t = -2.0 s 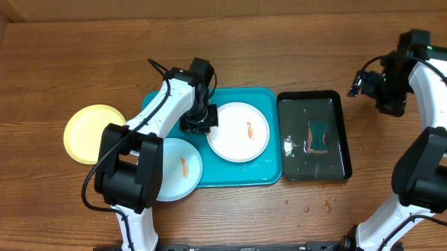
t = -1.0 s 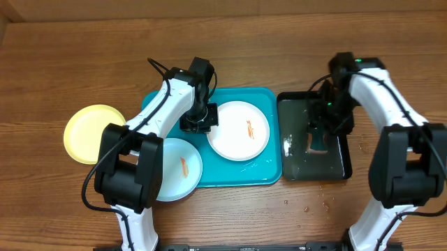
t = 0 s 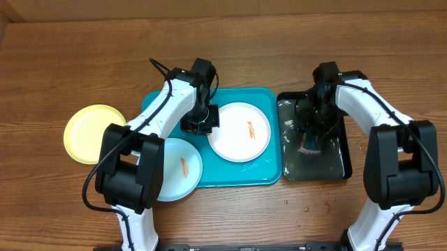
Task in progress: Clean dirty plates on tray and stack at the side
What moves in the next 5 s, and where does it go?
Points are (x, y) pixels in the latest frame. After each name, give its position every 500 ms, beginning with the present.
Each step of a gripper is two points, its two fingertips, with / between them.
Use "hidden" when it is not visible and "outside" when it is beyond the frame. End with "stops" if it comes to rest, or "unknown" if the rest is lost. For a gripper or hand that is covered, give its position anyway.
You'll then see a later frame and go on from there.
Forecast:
green sponge: (311, 139) (312, 136) (312, 136) (312, 136) (312, 136) (312, 136) (312, 136) (312, 137) (312, 138) (313, 141) (319, 132)
robot's right gripper: (300, 136)/(319, 137) (304, 134)/(315, 135) (302, 127)/(322, 129) (306, 137)/(320, 138) (307, 139)/(318, 139) (305, 139)/(319, 140) (306, 139)/(318, 140) (309, 140)/(314, 141) (305, 139)/(317, 140) (312, 142)/(313, 142) (318, 131)/(319, 131)

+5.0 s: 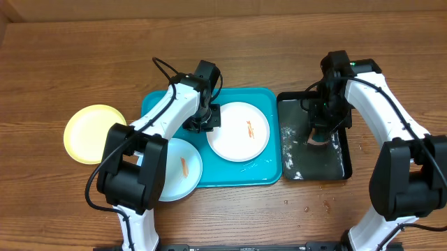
green sponge: (319, 132) (315, 135) (307, 135) (316, 136) (297, 124) (276, 115) (253, 119) (255, 123) (256, 129) stops
robot's left gripper: (207, 129)/(209, 129) (207, 132)/(208, 132) (201, 134)/(201, 134) (200, 135)/(200, 135) (200, 134)/(200, 134) (201, 134)/(201, 134) (206, 135)/(206, 135) stops
robot's right gripper: (318, 131)/(319, 131) (314, 133)/(314, 133) (307, 133)/(307, 133) (315, 134)/(315, 134) (316, 123)/(316, 123) (269, 112)/(269, 112) (254, 115)/(254, 115) (255, 122)/(256, 122) (251, 129)/(262, 127) stops

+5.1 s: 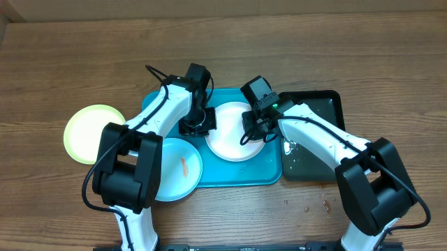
white plate: (236, 131) (236, 131) (232, 130) (233, 131) (234, 131) (235, 130) (235, 130) (237, 130) (235, 119) (232, 100) (238, 95)
green sponge: (256, 130) (256, 130) (249, 129) (234, 132) (278, 121) (308, 130) (316, 136) stops
robot's left gripper: (206, 135)/(207, 135) (206, 135)/(206, 135) (203, 135)/(203, 135) (203, 134)/(203, 134) (205, 134)/(205, 134) (205, 133)/(206, 132) (202, 133)/(208, 132) (205, 132)/(212, 131) (205, 125)/(205, 125) (206, 103)/(207, 103) (211, 98)/(211, 98)
robot's right gripper: (251, 127)/(260, 125) (255, 127)/(255, 127) (247, 128)/(247, 128) (229, 139)/(229, 139) (278, 116)/(278, 116) (314, 134)/(315, 134) (306, 132)/(326, 135) (341, 107)/(372, 120) (359, 105)/(389, 123) stops

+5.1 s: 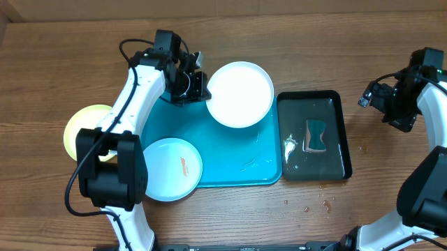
white plate: (240, 94) (259, 84) (285, 96) (306, 91) (312, 89) (311, 88) (312, 85) (299, 88) (237, 95) (145, 103) (85, 121)
robot's left gripper: (210, 96)/(210, 96) (225, 82)/(225, 82) (252, 89)/(252, 89) (277, 89)/(277, 89) (289, 87)/(289, 87) (289, 87)/(289, 87) (283, 86)/(283, 86) (271, 84)/(272, 84) (218, 93)/(218, 93) (110, 117)/(110, 117) (57, 141)/(57, 141)

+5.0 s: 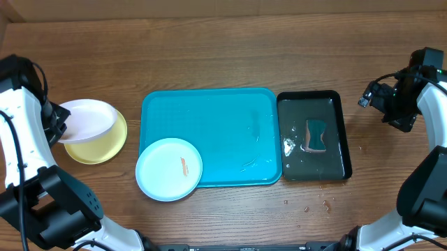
white plate: (85, 121) (92, 135) (94, 133) stops
light blue plate: (169, 169) (169, 169) (169, 169) (169, 169) (169, 169) (169, 169) (171, 166) (188, 147) (202, 140) (214, 140) (217, 140)
robot's left gripper: (57, 141)/(57, 141) (57, 149)/(72, 131) (96, 145)/(106, 133) (117, 162)/(128, 153) (135, 186)/(144, 178) (135, 191)/(140, 186) (140, 187)/(140, 187) (153, 166)/(153, 166) (186, 152)/(186, 152) (183, 155)/(195, 146) (184, 147)/(197, 140)

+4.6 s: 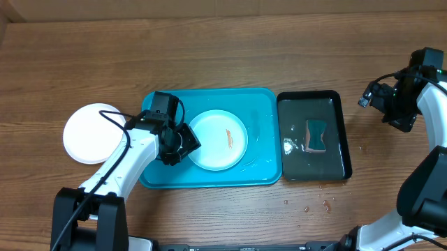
robot's left gripper: (185, 155)/(198, 145) (181, 147)/(193, 140) (176, 146)/(185, 143) (182, 149)/(193, 147) (180, 149)/(195, 146) (180, 148)/(194, 145) (180, 148)/(194, 145) (180, 147)/(195, 144) (180, 147)/(195, 143) (182, 145)/(195, 142) (182, 148)/(192, 145)
robot's right gripper: (359, 105)/(389, 123) (359, 105)/(389, 123) (359, 105)/(389, 123) (359, 105)/(389, 123) (352, 105)/(373, 120) (319, 124)/(335, 129) (311, 130)/(330, 132) (307, 129)/(325, 131) (308, 136)/(324, 137) (314, 138)/(317, 138) (316, 136)/(316, 136)

